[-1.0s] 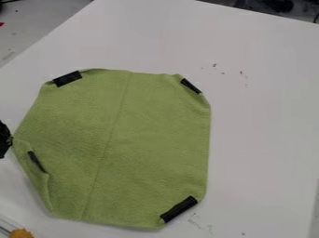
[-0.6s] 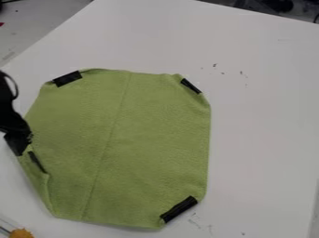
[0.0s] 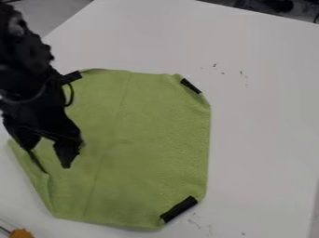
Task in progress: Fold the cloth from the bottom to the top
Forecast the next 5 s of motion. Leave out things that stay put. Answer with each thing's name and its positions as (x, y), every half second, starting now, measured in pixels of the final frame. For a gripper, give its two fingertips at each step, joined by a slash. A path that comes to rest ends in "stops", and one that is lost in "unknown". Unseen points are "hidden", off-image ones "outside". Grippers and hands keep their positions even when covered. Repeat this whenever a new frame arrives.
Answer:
green cloth with black tape: (116, 148) (116, 148) (116, 148) (116, 148) (116, 148) (116, 147) (117, 147) (114, 144) (102, 132) (100, 127) (99, 125)
black robot gripper: (27, 150)/(66, 167) (80, 187)/(123, 205) (116, 201)/(160, 220) (152, 215)/(198, 235) (168, 220)/(211, 236) (171, 218)/(204, 231) (173, 216)/(191, 223) (170, 203)/(180, 206) (150, 144)/(158, 146) (125, 124)/(132, 126) (114, 116)/(120, 119)

